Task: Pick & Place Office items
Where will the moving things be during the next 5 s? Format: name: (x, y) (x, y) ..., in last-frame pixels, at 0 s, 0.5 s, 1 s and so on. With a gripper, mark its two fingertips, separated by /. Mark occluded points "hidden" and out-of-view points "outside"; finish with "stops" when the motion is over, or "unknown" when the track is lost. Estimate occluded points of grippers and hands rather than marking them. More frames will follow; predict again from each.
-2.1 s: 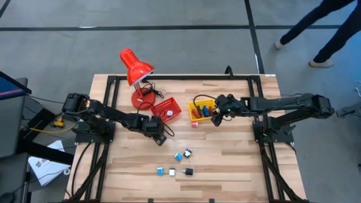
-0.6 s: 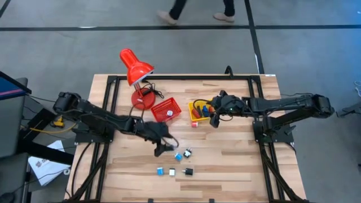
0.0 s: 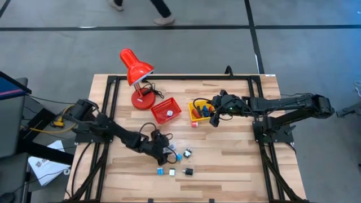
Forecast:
white rectangular eraser: (169, 148) (169, 148) (171, 142) (174, 134) hidden hidden hidden hidden (187, 125) hidden hidden
robot's left gripper: (168, 142)/(171, 153) (166, 144)/(169, 153) (167, 146)/(169, 151) (172, 141)/(175, 144) (177, 132)/(180, 133) (178, 132)/(180, 133) (178, 131)/(181, 132) (178, 131)/(181, 132) (177, 123)/(180, 131) (175, 114)/(179, 122) (174, 110)/(180, 118)
robot's right gripper: (204, 111)/(207, 103) (204, 111)/(207, 103) (204, 111)/(207, 103) (201, 120)/(202, 111) (191, 128)/(189, 120) (181, 136)/(178, 130) (179, 133)/(179, 132) (181, 132)/(181, 130) (190, 126)/(190, 124) (206, 111)/(206, 110) (199, 108)/(200, 107)

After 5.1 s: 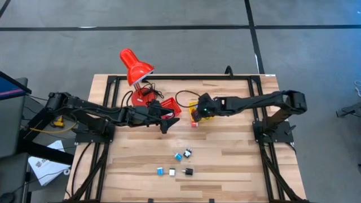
robot's right gripper: (197, 108)/(199, 107) (196, 110)/(197, 110) (196, 109)/(198, 108) (196, 111)/(197, 111) (197, 110)/(198, 110) (200, 111)/(201, 110) (197, 111)/(201, 109) (208, 107)/(214, 105) (203, 111)/(212, 108) (199, 108)/(207, 106) (198, 108)/(206, 106)

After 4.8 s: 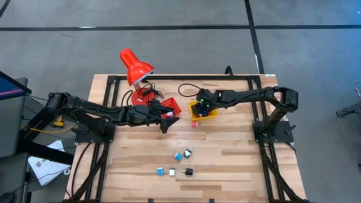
black rectangular eraser: (202, 112) (202, 112) (202, 112) (202, 111) (201, 110) (200, 110) (200, 111) (201, 111) (200, 110) (198, 108) (191, 101)
robot's right gripper: (196, 108)/(204, 106) (198, 108)/(205, 106) (198, 111)/(202, 109) (199, 110)/(201, 109) (210, 105)/(212, 104) (210, 108)/(212, 107) (205, 108)/(211, 106) (197, 105)/(203, 102) (197, 105)/(199, 104) (199, 105)/(201, 104) (192, 102)/(193, 100)

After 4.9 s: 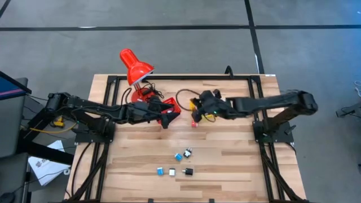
black rectangular eraser: (193, 102) (181, 100) (177, 104) (175, 106) (179, 105) (182, 114) (182, 121) (183, 123) (182, 124) (185, 122) (200, 109)
robot's left gripper: (175, 105)/(180, 113) (180, 103)/(181, 113) (178, 100)/(177, 110) (178, 103)/(177, 109) (178, 105)/(178, 107) (181, 114)/(181, 116) (178, 120)/(178, 122) (177, 122)/(177, 124) (177, 122)/(177, 124) (176, 120)/(176, 125) (172, 116)/(172, 124)
robot's right gripper: (194, 101)/(196, 100) (185, 102)/(186, 100) (183, 106)/(183, 104) (178, 106)/(179, 104) (180, 107)/(181, 103) (192, 112)/(195, 104) (185, 123)/(185, 113) (178, 128)/(178, 120) (178, 126)/(178, 124) (181, 125)/(181, 123) (200, 113)/(200, 112)

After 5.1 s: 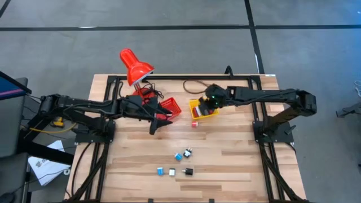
blue USB charger: (160, 171) (160, 171) (160, 171) (160, 171) (160, 171) (160, 171) (160, 171) (160, 171) (160, 171) (160, 171) (163, 163)
robot's left gripper: (173, 113)/(173, 122) (173, 109)/(174, 117) (173, 109)/(174, 117) (173, 109)/(174, 117) (173, 109)/(174, 117) (172, 111)/(173, 119) (161, 147)/(158, 157) (162, 164)/(154, 171) (166, 170)/(157, 175) (163, 172)/(156, 176) (164, 169)/(160, 172)
robot's right gripper: (203, 106)/(204, 105) (203, 107)/(205, 106) (201, 110)/(202, 110) (200, 113)/(202, 111) (196, 107)/(202, 104) (203, 105)/(208, 99) (209, 107)/(214, 101) (206, 112)/(210, 106) (204, 117)/(208, 111) stops

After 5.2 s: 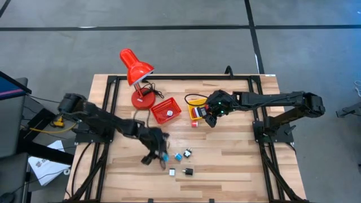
blue USB charger: (165, 157) (165, 121) (174, 122) (180, 124) (180, 124) (180, 126) stops
robot's left gripper: (167, 157)/(164, 162) (164, 121)/(166, 125) (178, 124)/(179, 128) (183, 123)/(183, 127) (183, 124)/(183, 128) (183, 126)/(182, 131) stops
robot's right gripper: (203, 117)/(206, 111) (198, 113)/(201, 107) (185, 117)/(187, 110) (182, 123)/(183, 116) (183, 129)/(183, 121) (180, 118)/(181, 110) (180, 118)/(180, 117) (182, 122)/(182, 122) (181, 122)/(181, 122) (182, 126)/(182, 126) (183, 131)/(183, 131)

